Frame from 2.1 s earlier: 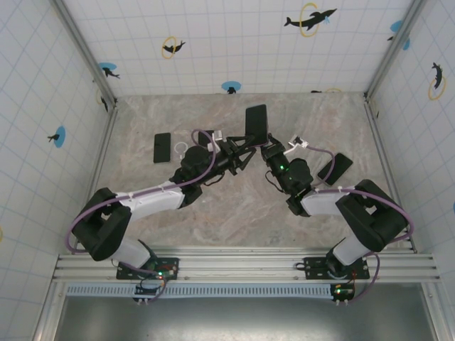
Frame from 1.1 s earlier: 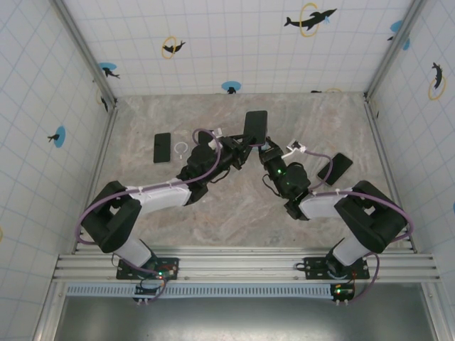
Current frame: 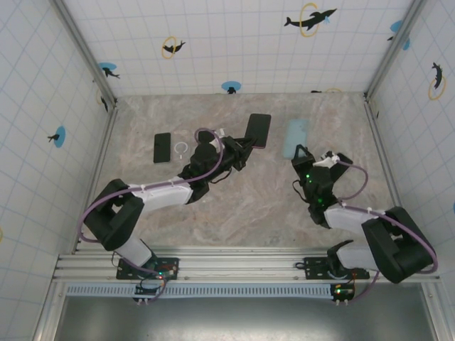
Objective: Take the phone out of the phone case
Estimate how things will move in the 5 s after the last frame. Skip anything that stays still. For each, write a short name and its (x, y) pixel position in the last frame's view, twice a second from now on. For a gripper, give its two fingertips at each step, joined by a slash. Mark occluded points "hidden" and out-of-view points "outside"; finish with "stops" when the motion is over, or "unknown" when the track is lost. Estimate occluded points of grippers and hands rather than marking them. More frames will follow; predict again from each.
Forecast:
black phone with pink edge: (257, 131) (255, 143) (255, 144) (256, 141) (256, 141) (256, 144) stops
light blue phone case: (296, 139) (302, 146) (305, 150) (306, 151) (305, 153) (304, 155) (300, 157) (293, 155) (284, 149) (274, 143) (274, 144)
robot's left gripper: (256, 139)/(256, 138) (254, 155)/(254, 154) (255, 150)/(256, 148) (256, 147)/(256, 146) (257, 149)/(258, 143) (254, 158)/(258, 145) (251, 162)/(256, 147) (249, 158)/(256, 141) (227, 144)/(236, 127) (219, 154)/(229, 137) (218, 153)/(228, 136)
robot's right gripper: (299, 146)/(299, 146) (307, 150)/(308, 151) (308, 155)/(309, 156) (310, 157)/(310, 158) (309, 158)/(309, 159) (308, 160)/(308, 161) (306, 162)/(307, 163) (293, 154)/(294, 155) (278, 145)/(280, 146) (274, 141)/(277, 144) (274, 142)/(283, 148)

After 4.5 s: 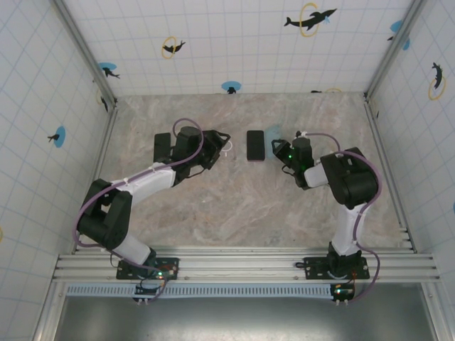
black phone in whitish case: (335, 169) (335, 169) (335, 169) (335, 169) (335, 169) (335, 169) (334, 168) (334, 169) (330, 169) (310, 158) (293, 151)
robot's left gripper: (219, 154)/(229, 137) (218, 153)/(228, 136) (219, 152)/(230, 135) (225, 144)/(236, 129) (226, 146)/(236, 131) (226, 147)/(236, 133) (226, 147)/(236, 133) (226, 149)/(236, 134) (226, 149)/(236, 134) (232, 145)/(241, 130) (255, 134)/(267, 127)
robot's right gripper: (273, 141)/(277, 144) (274, 141)/(284, 146) (290, 133)/(306, 139) (324, 151)/(347, 162) (328, 163)/(349, 177) (323, 162)/(344, 174) (323, 162)/(342, 174) (324, 166)/(340, 177) (320, 168)/(337, 177) (303, 159)/(319, 165) (274, 153)/(290, 152)

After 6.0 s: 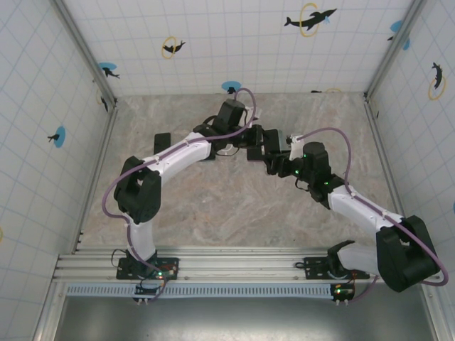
black phone in whitish case: (273, 151) (272, 138) (271, 124) (270, 117) (270, 116) (270, 114) (271, 111) (271, 108) (264, 110) (255, 122) (249, 140)
robot's left gripper: (269, 140)/(271, 140) (257, 131)/(259, 130) (261, 111)/(262, 110) (261, 108)/(261, 105) (261, 107)/(261, 105) (261, 107)/(262, 105) (262, 104)/(262, 102) (261, 100)/(261, 98) (259, 97)/(259, 96) (251, 111)/(251, 111) (246, 131)/(246, 132)
robot's right gripper: (263, 156)/(279, 153) (269, 151)/(286, 151) (275, 146)/(279, 149) (275, 141)/(276, 143) (275, 139)/(276, 140) (275, 137)/(275, 138) (275, 136)/(275, 136) (275, 135)/(276, 134) (278, 141)/(285, 141) (270, 149)/(279, 140) (259, 166)/(261, 157)

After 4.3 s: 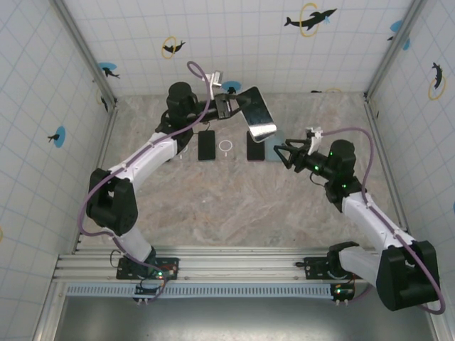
black phone in whitish case: (257, 114) (251, 133) (248, 144) (247, 147) (246, 147) (243, 144) (244, 150) (244, 151) (243, 150) stops
robot's left gripper: (251, 102)/(251, 102) (248, 126)/(248, 127) (245, 135)/(245, 136) (244, 136)/(244, 137) (244, 137)/(244, 138) (241, 136)/(241, 138) (241, 134)/(241, 136) (244, 145)/(244, 146) (242, 139)/(242, 140) stops
robot's right gripper: (275, 147)/(285, 141) (262, 160)/(266, 150) (256, 166)/(258, 160) (255, 170)/(256, 164) (253, 170)/(254, 167) (252, 165)/(253, 162) (253, 155)/(254, 152) (252, 142)/(255, 134) (256, 167)/(259, 155) (252, 174)/(253, 165) (250, 173)/(251, 168)

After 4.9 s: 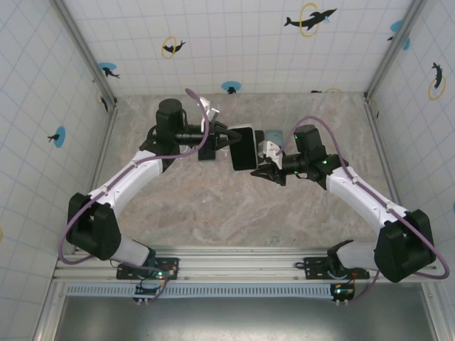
black phone in whitish case: (242, 148) (242, 146) (241, 145) (241, 142) (242, 137) (242, 136) (244, 137) (246, 139) (249, 141) (248, 127) (248, 124)
robot's left gripper: (241, 136)/(241, 138) (241, 136)/(241, 138) (240, 136)/(240, 137) (241, 135)/(241, 136) (241, 131)/(241, 133) (242, 131)/(242, 133) (242, 129)/(242, 131) (248, 148)/(248, 149) (244, 127)/(245, 128) (239, 115)/(240, 114) (240, 113)/(240, 111)
robot's right gripper: (251, 174)/(251, 167) (250, 172)/(250, 168) (249, 170)/(249, 167) (250, 161)/(251, 159) (252, 155)/(252, 152) (254, 152)/(254, 149) (255, 150)/(255, 147) (256, 126)/(256, 124) (272, 140)/(279, 135) (277, 138)/(282, 137) (274, 137)/(277, 136)

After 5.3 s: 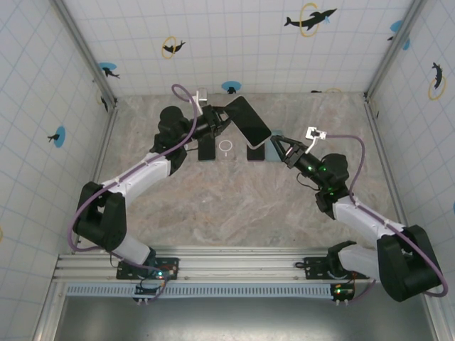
black phone in whitish case: (248, 122) (249, 123) (249, 123) (248, 122) (248, 122) (248, 122) (248, 121) (250, 123) (256, 119) (263, 112) (261, 113)
robot's left gripper: (239, 111)/(239, 110) (239, 111)/(239, 110) (239, 112)/(239, 111) (239, 111)/(239, 110) (240, 111)/(240, 110) (240, 111)/(240, 110) (239, 110)/(239, 109) (240, 112)/(240, 111) (239, 121)/(240, 112) (245, 137)/(246, 127) (255, 140)/(255, 129)
robot's right gripper: (272, 137)/(275, 137) (274, 134)/(276, 134) (273, 133)/(275, 134) (276, 130)/(278, 131) (275, 131)/(276, 132) (273, 131)/(274, 132) (264, 130)/(265, 131) (261, 131)/(261, 131) (267, 126)/(267, 127) (272, 123)/(272, 124) (267, 124)/(267, 125)

